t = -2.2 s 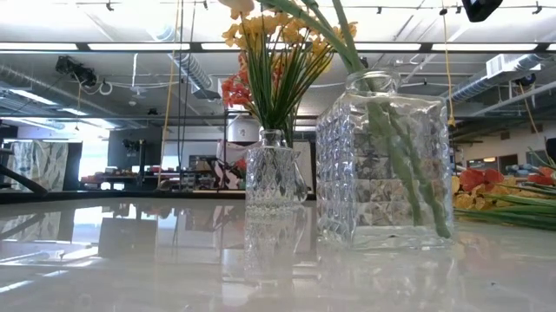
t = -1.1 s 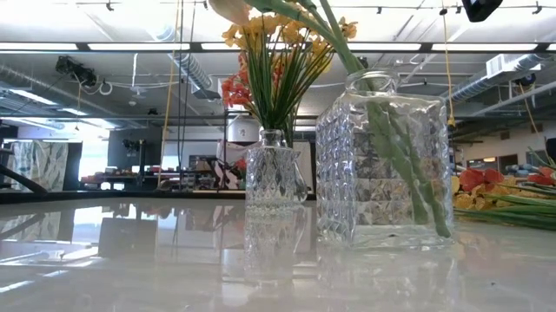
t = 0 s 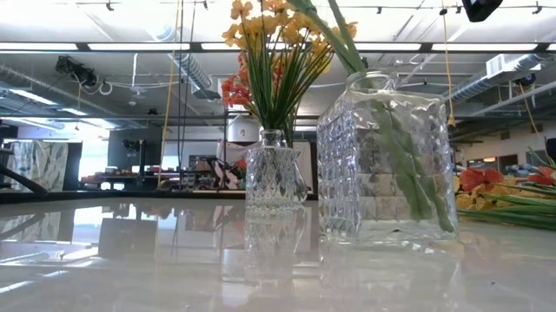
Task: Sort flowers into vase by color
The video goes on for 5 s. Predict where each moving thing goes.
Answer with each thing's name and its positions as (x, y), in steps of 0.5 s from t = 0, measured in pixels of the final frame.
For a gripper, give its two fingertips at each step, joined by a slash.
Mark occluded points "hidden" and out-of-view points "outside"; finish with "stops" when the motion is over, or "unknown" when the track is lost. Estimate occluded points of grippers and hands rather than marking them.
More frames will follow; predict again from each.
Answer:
large square cut-glass vase: (387, 161) (399, 162) stops
pale tulip with thick green stem: (369, 94) (388, 102) (388, 102) (391, 104) stops

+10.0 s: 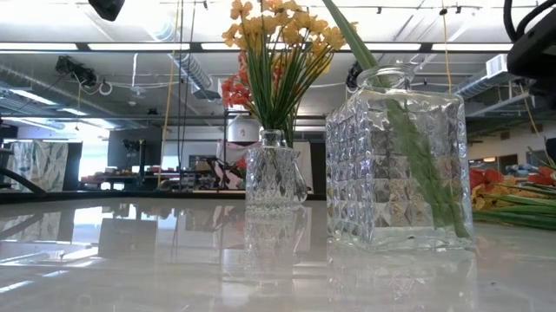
red flower sprig: (514, 182) (514, 182) (514, 184) (527, 179) (526, 160) (518, 131) (509, 103) (493, 65) (468, 28) (444, 21) (421, 21)
robot's right gripper: outside outside outside outside outside outside outside (494, 69)/(496, 71) (462, 25)/(462, 27) outside outside

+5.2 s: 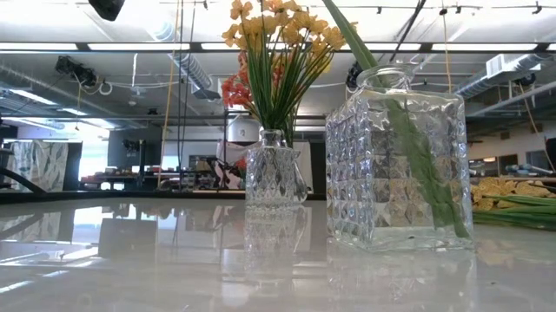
red flower sprig: (412, 21) (406, 20) (399, 18) (390, 18) (361, 26) (347, 35) (342, 40) (339, 44) (335, 48) (330, 51) (326, 55)
robot's right gripper: outside outside outside outside (366, 4)/(366, 5) (352, 20)/(352, 21) (357, 21)/(357, 23) (342, 45)/(342, 46) (340, 33)/(339, 34) (332, 40)/(332, 41) (329, 47)/(329, 48)

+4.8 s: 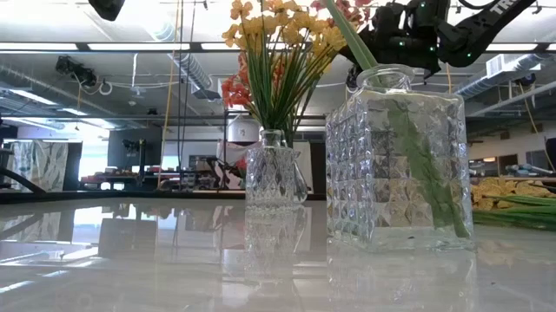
red flower sprig: (327, 53) (325, 59) (320, 68) (316, 77) (311, 87) (311, 89) (312, 93) (314, 96) (315, 99) (317, 102) (318, 104)
robot's right gripper: (330, 43)/(329, 44) (328, 52)/(328, 53) (320, 60)/(320, 61) (312, 75)/(312, 76) (312, 75)/(311, 76) (312, 73)/(311, 75) (312, 73)/(311, 76) (313, 71)/(311, 80) (317, 71)/(311, 86) (324, 74)/(317, 92) (334, 74)/(326, 94)

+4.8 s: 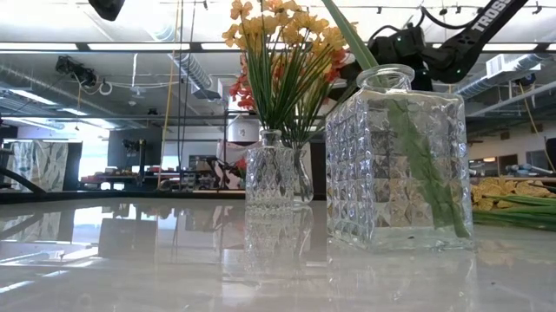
robot's right gripper: (330, 72)/(323, 91) (340, 84)/(333, 104) (354, 73)/(347, 94) (377, 44)/(368, 69) outside/(396, 32) outside/(411, 13) outside/(436, 23) (458, 20)/(449, 62) (487, 52)/(478, 90) (497, 113)/(515, 142) outside

